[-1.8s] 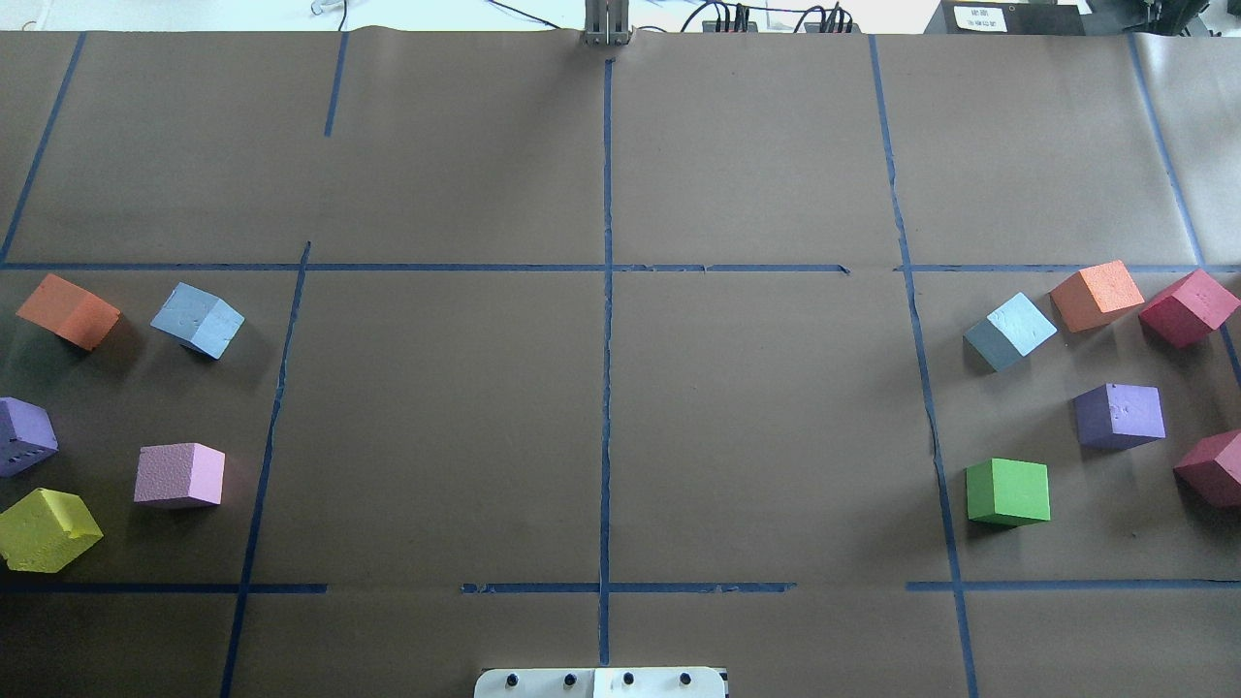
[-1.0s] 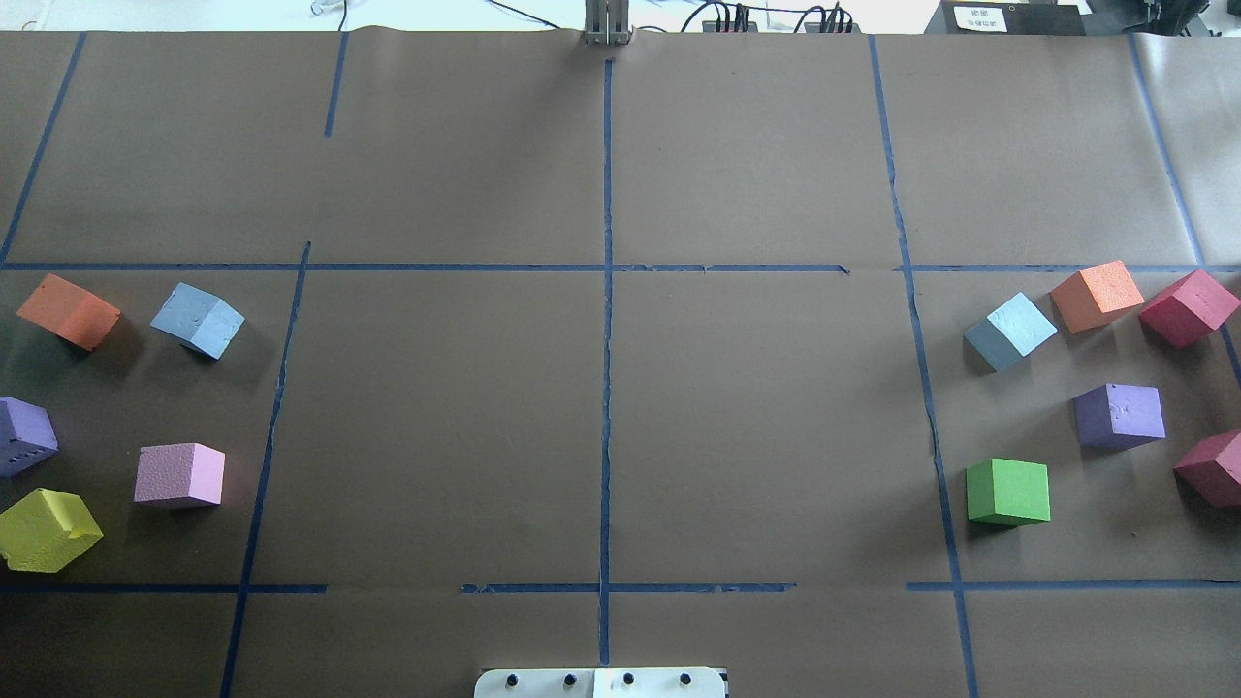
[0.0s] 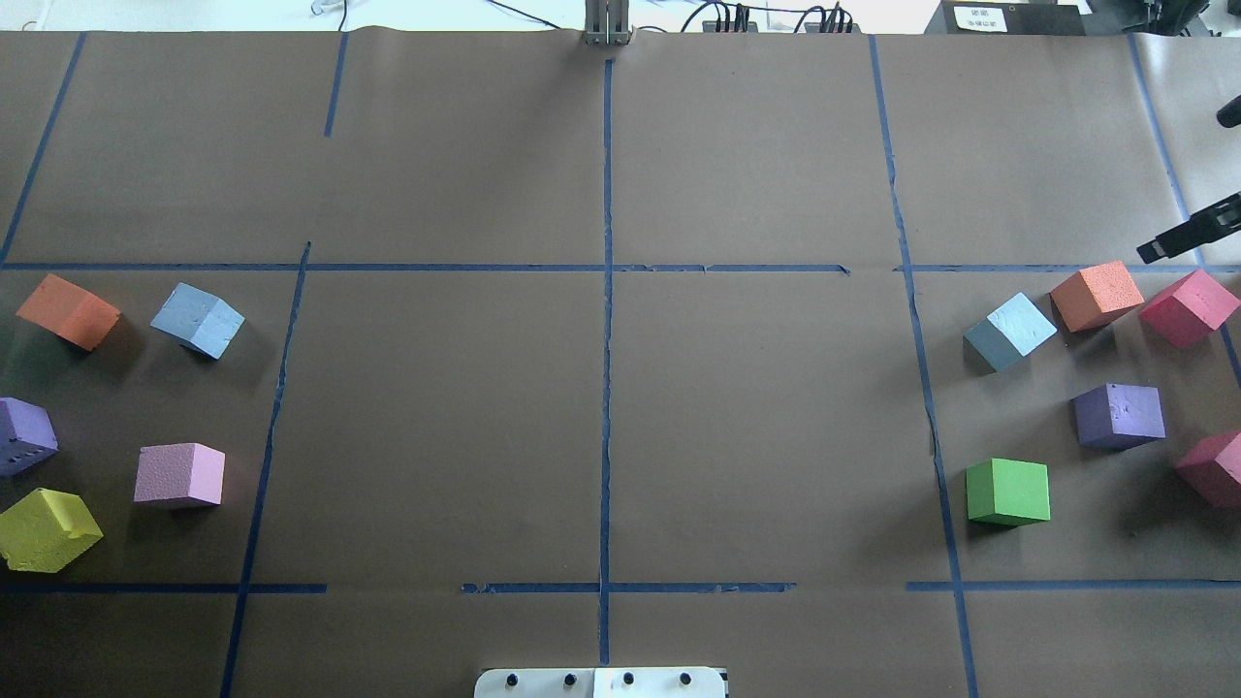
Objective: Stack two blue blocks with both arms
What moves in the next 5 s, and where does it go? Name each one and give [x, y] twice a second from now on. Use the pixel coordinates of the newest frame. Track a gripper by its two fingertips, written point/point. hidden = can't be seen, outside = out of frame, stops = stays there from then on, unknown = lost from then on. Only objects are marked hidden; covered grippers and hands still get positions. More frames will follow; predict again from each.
light blue block: [1010, 332] [1010, 332] [1010, 332] [1008, 332] [1006, 332] [1004, 332] [825, 335] [673, 342] [599, 354] [604, 361] [608, 366]
robot's right gripper: [1146, 255]/[1199, 228] [1015, 265]/[1067, 236] [993, 301]/[1046, 268] [990, 329]/[1040, 295] [987, 345]/[1034, 312] [993, 347]/[1024, 326] [848, 321]/[885, 312] [631, 337]/[674, 342] [576, 354]/[618, 360] [584, 363]/[626, 369] [589, 367]/[630, 373]

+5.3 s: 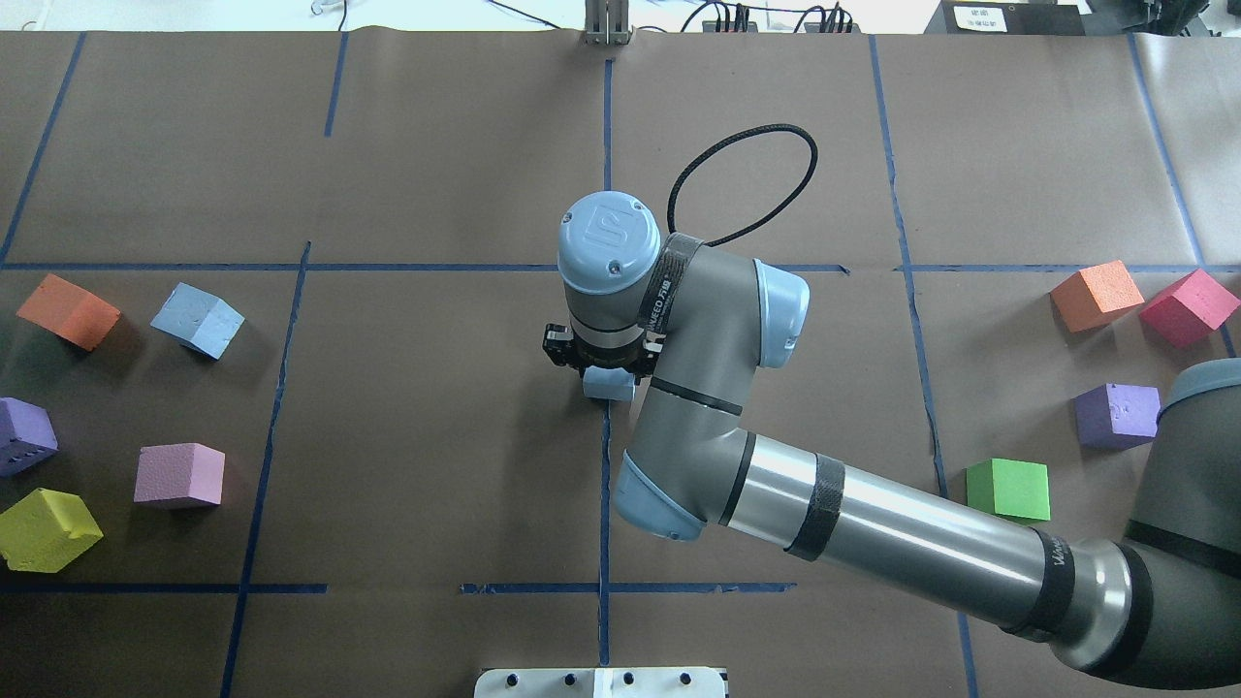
light blue block: [198, 320] [198, 320] [198, 320] [198, 320] [198, 320] [198, 320] [198, 321] [198, 322] [207, 317] [299, 314] [505, 319]
robot's left gripper: outside outside outside/[40, 285] [100, 281]/[148, 311] [141, 288]/[195, 321] [156, 291]/[216, 316] [179, 310]/[239, 332] [183, 320]/[241, 341] [200, 322]/[244, 337] [328, 290]/[364, 295] [520, 325]/[560, 329]
robot's right gripper: [588, 371]/[635, 377] [597, 344]/[673, 355] [725, 274]/[806, 289] [772, 279]/[852, 289] [775, 282]/[854, 291] [776, 284]/[855, 293] [777, 285]/[855, 294] [776, 287]/[854, 295] [781, 283]/[860, 292] [901, 244]/[981, 252] [1002, 237]/[1081, 242]

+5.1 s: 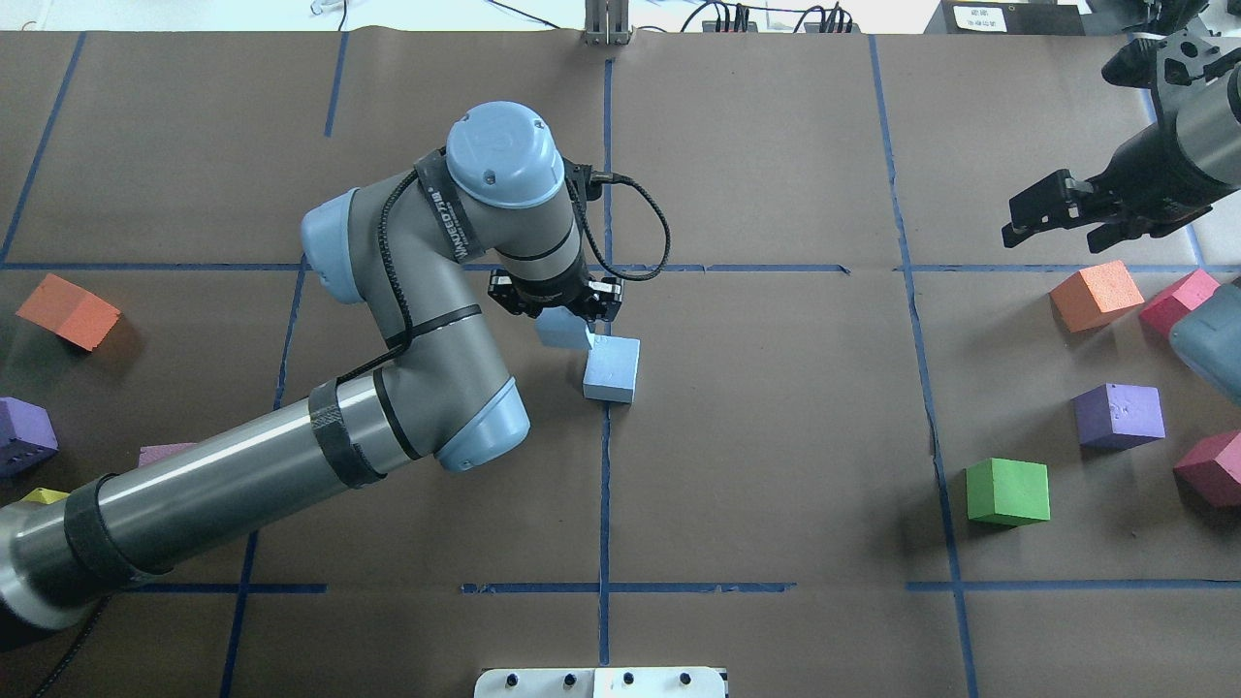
light blue block: [562, 320] [584, 317] [593, 334] [601, 344] [609, 344] [613, 355] stops
robot's left gripper: [547, 324]/[588, 327] [568, 317]/[609, 320] [577, 336]/[619, 338] [585, 351]/[626, 353] [593, 348]/[635, 350] [595, 362]/[637, 364] [596, 364]/[639, 366] [584, 355]/[655, 359] [575, 349]/[654, 354] [411, 281]/[491, 293] [94, 209]/[167, 240]
robot's right gripper: [1008, 240]/[1087, 244] [1011, 242]/[1091, 246] [1011, 242]/[1091, 247] [1010, 242]/[1090, 247] [1010, 242]/[1090, 247] [1011, 243]/[1091, 248] [1011, 244]/[1091, 248] [1012, 244]/[1091, 249] [1013, 245]/[1092, 249] [1054, 234]/[1133, 236] [1181, 232]/outside

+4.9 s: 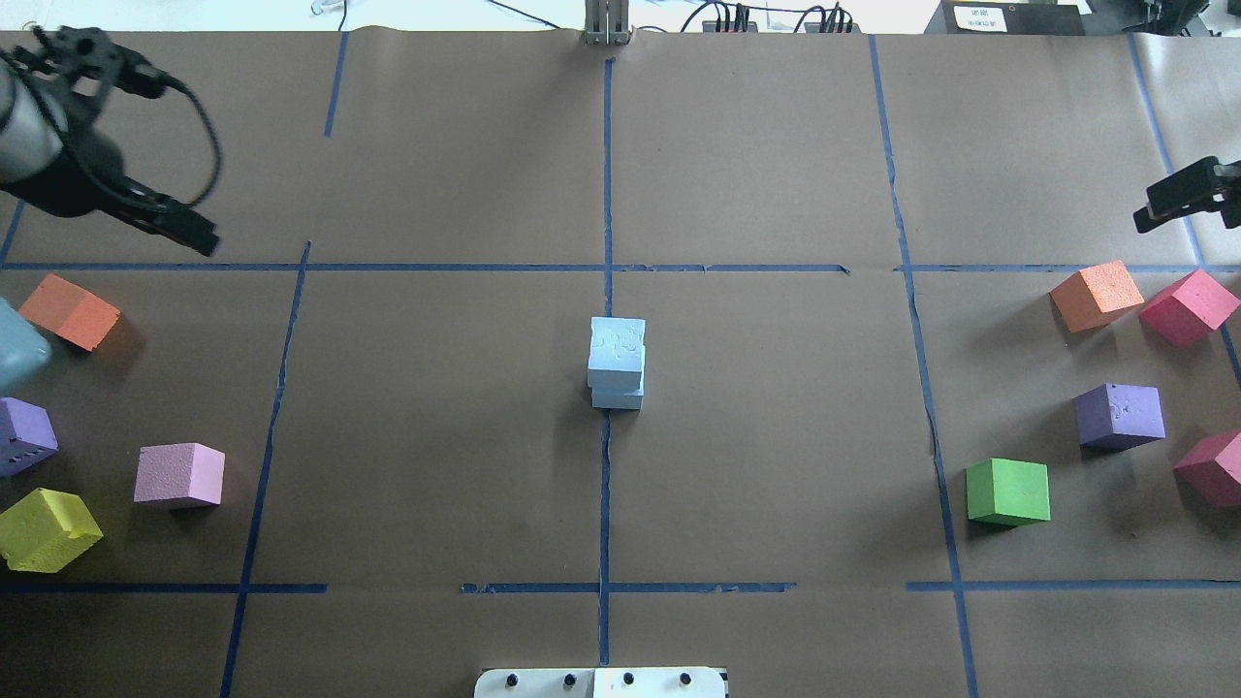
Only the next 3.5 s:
robot's left gripper: [187, 226]/[263, 254] outside outside outside outside outside stops
robot's right gripper: [1143, 225]/[1224, 220] outside outside outside outside outside stops

